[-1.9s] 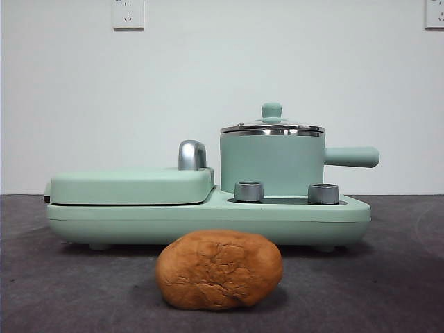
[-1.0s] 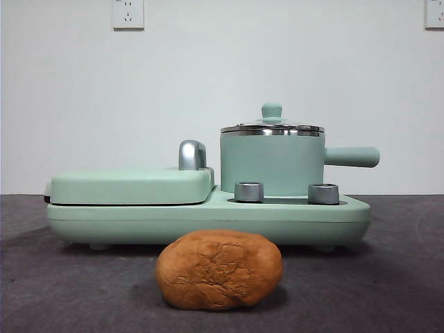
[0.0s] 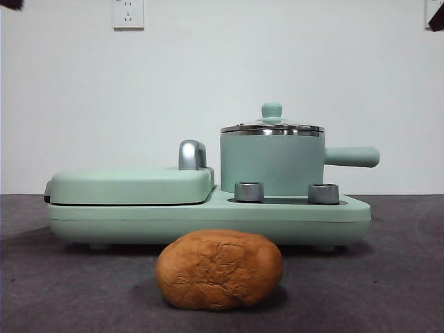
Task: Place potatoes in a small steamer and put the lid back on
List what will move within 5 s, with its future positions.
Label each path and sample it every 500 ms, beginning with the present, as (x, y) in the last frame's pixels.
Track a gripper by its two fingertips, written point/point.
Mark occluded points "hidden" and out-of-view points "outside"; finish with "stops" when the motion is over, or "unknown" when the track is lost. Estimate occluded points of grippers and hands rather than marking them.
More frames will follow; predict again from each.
glass lid with green knob: (273, 124) (273, 124) (273, 124) (273, 124) (273, 124) (273, 124) (273, 123) (273, 123) (263, 97) (233, 42) (153, 8)
left gripper: (21, 6)/(19, 9) (80, 21)/(73, 26) (146, 1)/(130, 10) (224, 35)/(204, 44) (273, 70)/(253, 77) (284, 103)/(265, 109) (286, 110)/(273, 114) (287, 114)/(277, 117) (277, 85)/(268, 88) (249, 26)/(239, 29) (182, 0)/(173, 0)
right gripper: (429, 26)/(433, 31) (403, 29)/(412, 31) (402, 32)/(419, 33) (401, 31)/(420, 32) (399, 26)/(418, 27) (399, 26)/(418, 26) (399, 26)/(418, 26) (399, 26)/(418, 26) (399, 26)/(418, 27) (390, 24)/(409, 25) (346, 15)/(364, 20)

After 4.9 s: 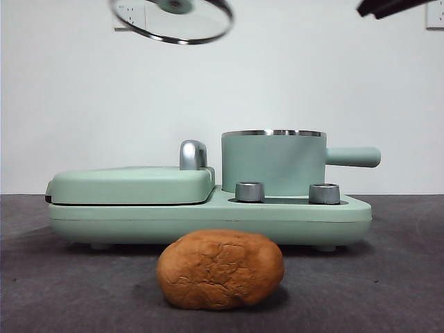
glass lid with green knob: (171, 10) (84, 0) (34, 21) (28, 21) (26, 20) (26, 21) (29, 28) (31, 37) (32, 41) (32, 41) (38, 35)
brown potato: (219, 270) (219, 270) (219, 270) (219, 270) (218, 272) (253, 116) (277, 52) (278, 96) hidden hidden hidden
left gripper: (182, 0)/(173, 0) outside (29, 0)/(21, 0) (26, 0)/(18, 0) (24, 0)/(16, 0) (25, 0)/(16, 0) (28, 0)/(20, 1) (32, 5)/(23, 10) (33, 8)/(24, 14) (33, 8)/(24, 14) (39, 3)/(30, 8)
right gripper: (359, 13)/(377, 17) (295, 23)/(314, 32) (234, 116)/(255, 119) (213, 211)/(236, 207) (209, 266)/(227, 258) (244, 108)/(262, 108) (268, 44)/(290, 45) (270, 89)/(289, 90) (267, 134)/(283, 134) (258, 152)/(279, 151) (307, 72)/(334, 77)

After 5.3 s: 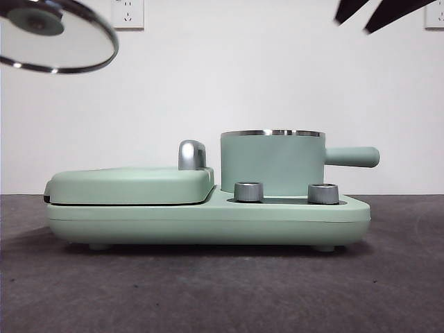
glass lid with green knob: (41, 31) (86, 16) (166, 45) (236, 63) (263, 86) (271, 107) (272, 115) (272, 119) (273, 123) stops
left gripper: (42, 0)/(34, 4) (100, 0)/(90, 0) (182, 18)/(171, 23) (251, 44)/(241, 48) (278, 71)/(268, 75) (285, 94)/(275, 97) (286, 101)/(276, 105) (286, 107)/(276, 109) (287, 114)/(276, 116) (287, 114)/(268, 117) (277, 80)/(255, 88)
right gripper: (337, 22)/(367, 32) (380, 0)/(409, 0) outside outside outside outside outside outside outside outside outside

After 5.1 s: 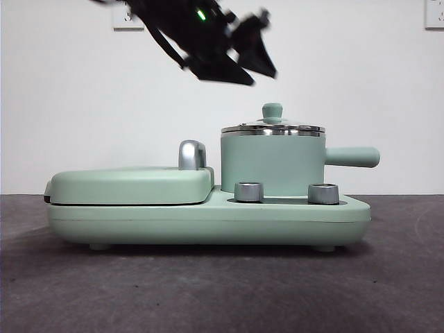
left gripper: (275, 76)/(253, 84) (137, 63)/(113, 78) (51, 58)/(34, 70) (27, 53)/(21, 59) outside outside outside outside outside outside outside

